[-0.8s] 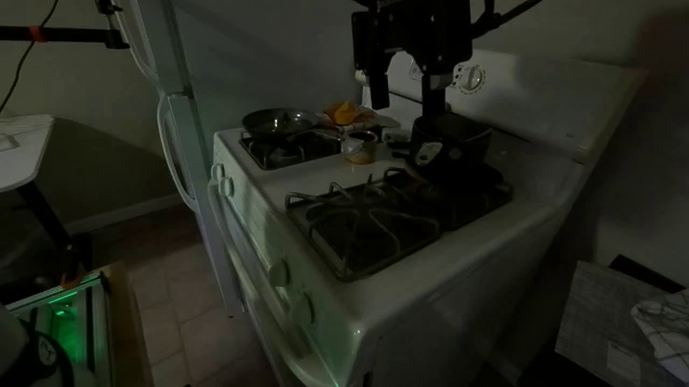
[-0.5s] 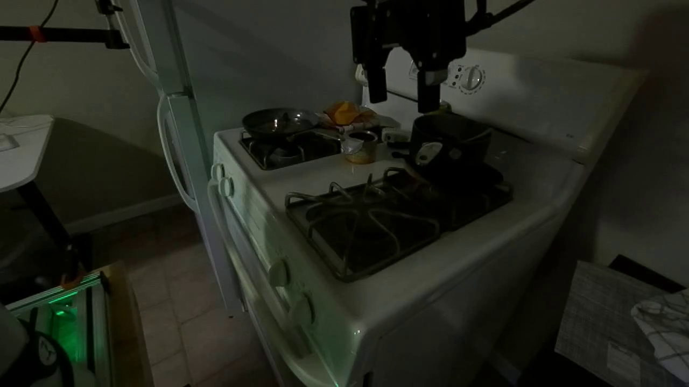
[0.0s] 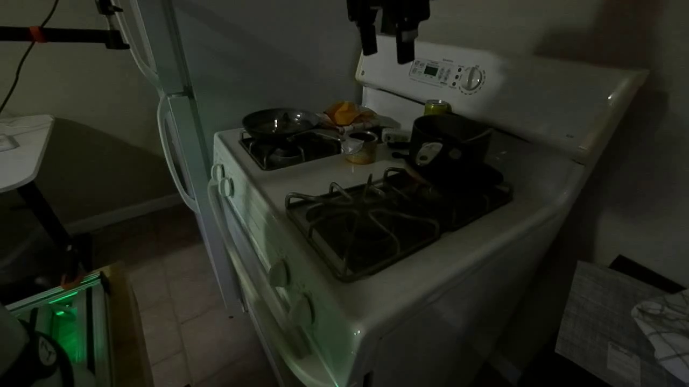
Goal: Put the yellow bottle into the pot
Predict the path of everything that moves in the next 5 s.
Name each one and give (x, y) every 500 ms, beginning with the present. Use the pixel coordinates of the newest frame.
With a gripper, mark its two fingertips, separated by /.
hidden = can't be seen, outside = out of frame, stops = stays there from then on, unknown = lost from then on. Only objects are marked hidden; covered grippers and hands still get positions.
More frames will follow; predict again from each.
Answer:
black robot gripper: (369, 54)/(406, 62) (393, 50)/(429, 57) (403, 54)/(435, 65) (411, 60)/(440, 73) (418, 65)/(444, 81) (421, 67)/(447, 83) (418, 82)/(445, 96) (416, 95)/(445, 107) (418, 100)/(446, 112) (422, 102)/(445, 113) (425, 105)/(444, 113)

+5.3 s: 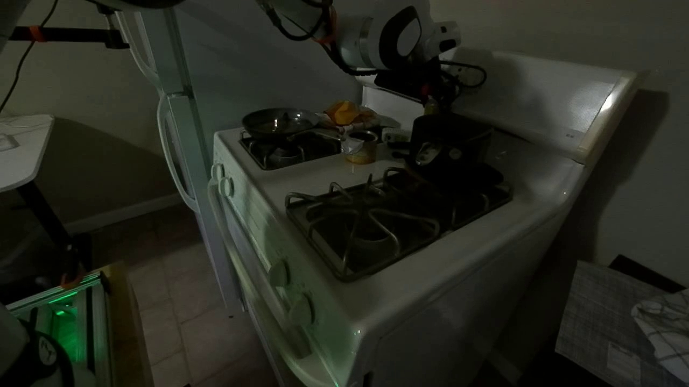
yellow bottle: (433, 129) (432, 106) (423, 77) (487, 58) (479, 74) (470, 90) (468, 105) (470, 116) (469, 123) (466, 127) (463, 131)
black robot gripper: (426, 106)/(444, 113) (426, 85)/(445, 91) (417, 51)/(440, 57) (479, 25)/(511, 31) (473, 42)/(502, 51) (467, 60)/(493, 71) (466, 75)/(490, 88) (466, 86)/(492, 98) (463, 92)/(490, 104) (458, 96)/(487, 108) (454, 100)/(483, 111)

